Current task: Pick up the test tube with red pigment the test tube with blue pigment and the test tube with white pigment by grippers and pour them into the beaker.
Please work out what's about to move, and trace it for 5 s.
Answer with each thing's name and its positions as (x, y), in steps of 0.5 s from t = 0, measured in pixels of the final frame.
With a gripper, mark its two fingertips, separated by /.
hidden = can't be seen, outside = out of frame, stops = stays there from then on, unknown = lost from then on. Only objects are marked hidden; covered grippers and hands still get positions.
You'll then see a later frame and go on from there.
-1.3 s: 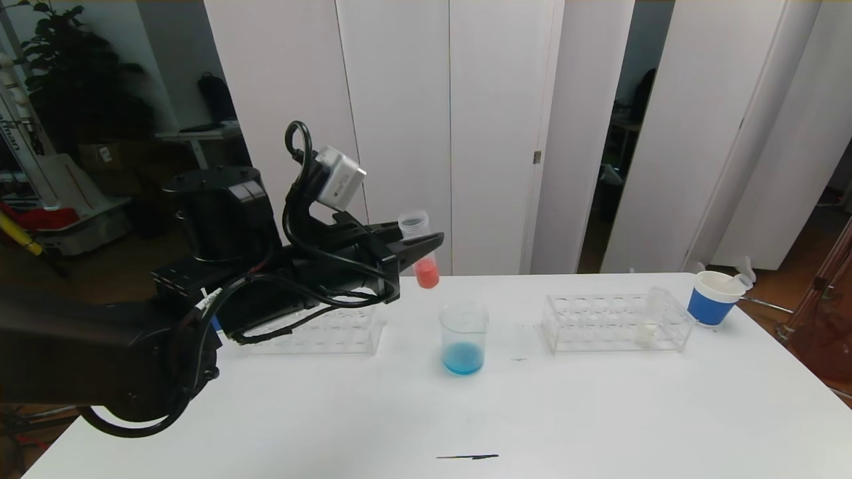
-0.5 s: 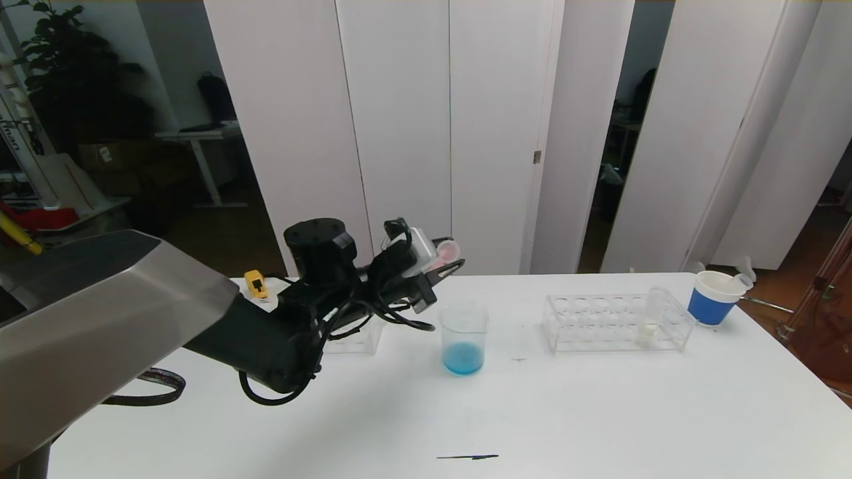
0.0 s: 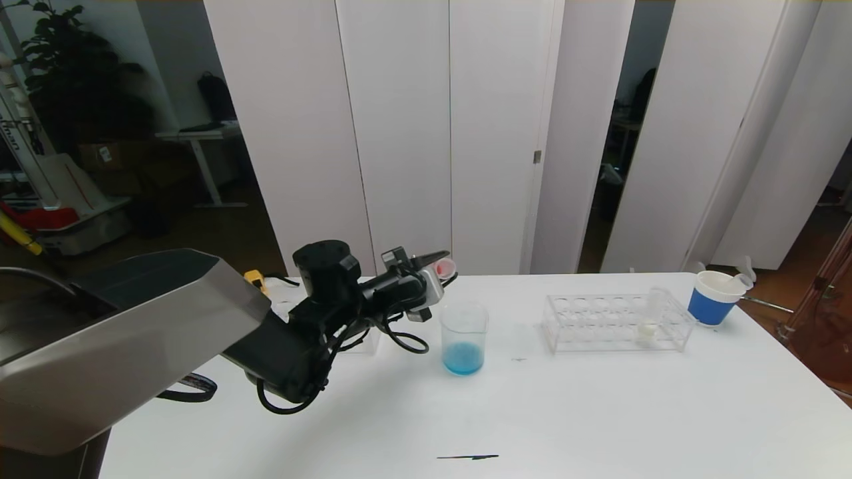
test tube with red pigment: (441, 267) (438, 267) (436, 267) (434, 266) (434, 267) (437, 266) (437, 262) (435, 258) (429, 252) (415, 247) (386, 247)
left gripper: (458, 274)/(449, 251) (454, 277)/(449, 253) (449, 280)/(450, 254) (446, 282)/(450, 256) (445, 283)/(451, 258) (446, 283)/(453, 258) (447, 280)/(453, 254) (446, 275)/(451, 250) (441, 266)/(444, 240) (428, 257)/(426, 234) (400, 245)/(387, 233)

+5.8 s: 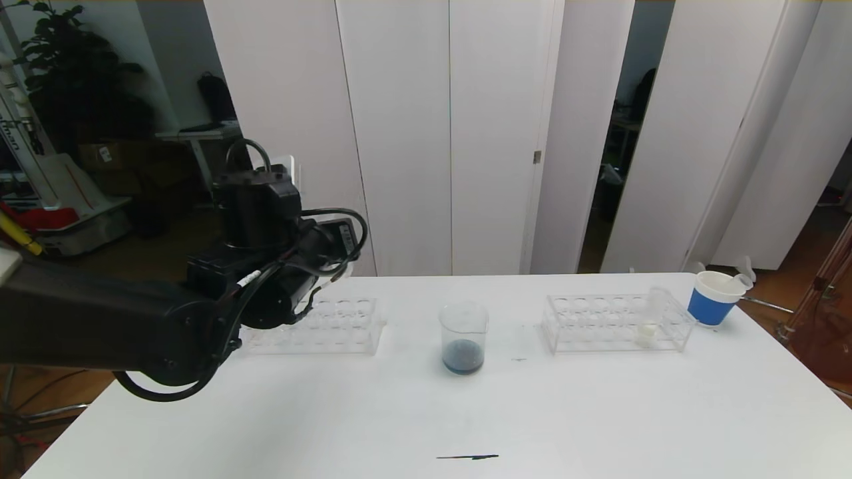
test tube with red pigment: hidden (236, 233) (138, 228) (160, 257) (182, 287) (191, 291) (197, 294) hidden hidden (193, 298) (193, 298)
left gripper: (333, 230)/(309, 230) (253, 217)/(229, 218) (156, 212)/(132, 214) (177, 241)/(152, 243) (198, 270)/(173, 273) (206, 274)/(181, 277) (215, 274)/(187, 277) (224, 262)/(176, 272) (204, 237)/(142, 252) (168, 208)/(100, 225) outside

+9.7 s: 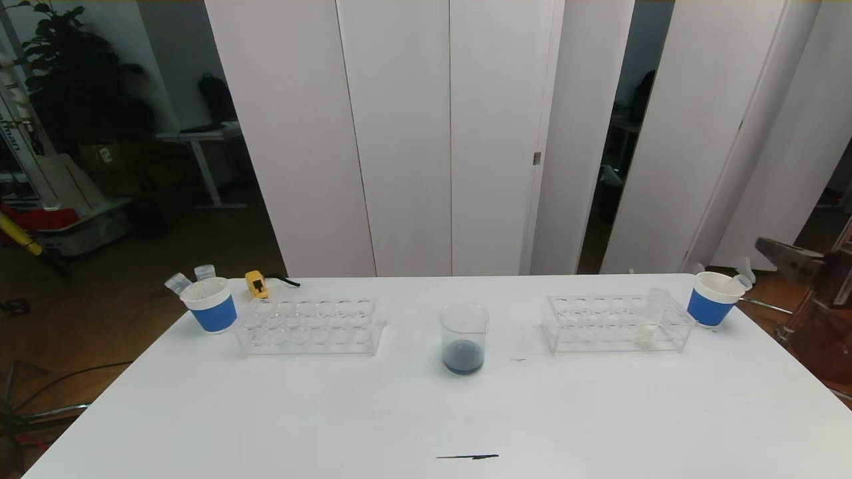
test tube with white pigment: (651, 318) (651, 318) (651, 318) (651, 318) (651, 318) (651, 318) (651, 318) (651, 318) (650, 317) (650, 316) (654, 293)
right gripper: (758, 241)/(832, 249) (705, 297)/(781, 300) (674, 316)/(747, 318) (652, 307)/(722, 310) (636, 297)/(705, 300) (623, 293)/(691, 294) (616, 296)/(683, 296) (614, 298)/(674, 298) (631, 296)/(661, 298) (634, 294)/(659, 297) (637, 271)/(664, 275)

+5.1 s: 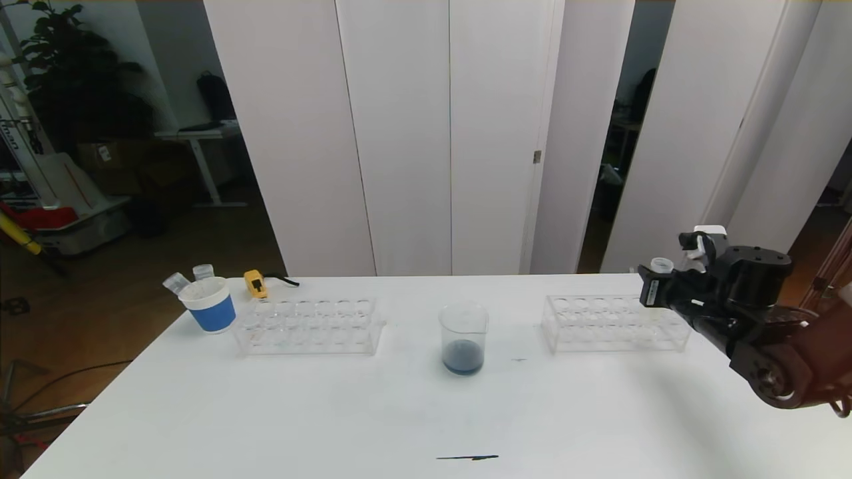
test tube with white pigment: (655, 289) (658, 251) (640, 188) (581, 177) (545, 205) (515, 231) (506, 242) (497, 253) (489, 249) (482, 244) (474, 239)
right gripper: (638, 267)/(664, 271) (640, 231)/(667, 233) (622, 165)/(648, 164) (558, 159)/(583, 157) (521, 190)/(545, 183) (489, 221)/(509, 206) (481, 241)/(495, 222) (472, 261)/(482, 238) (465, 257)/(473, 234) (459, 252)/(465, 229) (453, 246)/(457, 224)

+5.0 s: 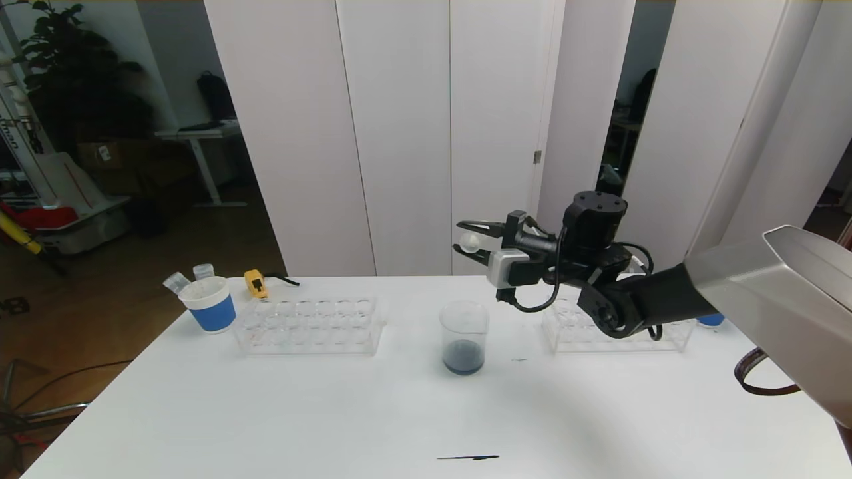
test tube with white pigment: (474, 239) (476, 240) (478, 242) (477, 242) (475, 239) (474, 235) (469, 233) (493, 195) (517, 158) (576, 182) (640, 215)
right gripper: (453, 246)/(457, 224) (455, 251)/(457, 230) (457, 254)/(459, 234) (456, 254)/(458, 234) (454, 251)/(455, 233) (452, 249)/(454, 231) (447, 247)/(449, 230) (470, 202)/(477, 180) (493, 156)/(505, 130) (554, 172)/(570, 154) (620, 196)/(642, 190)

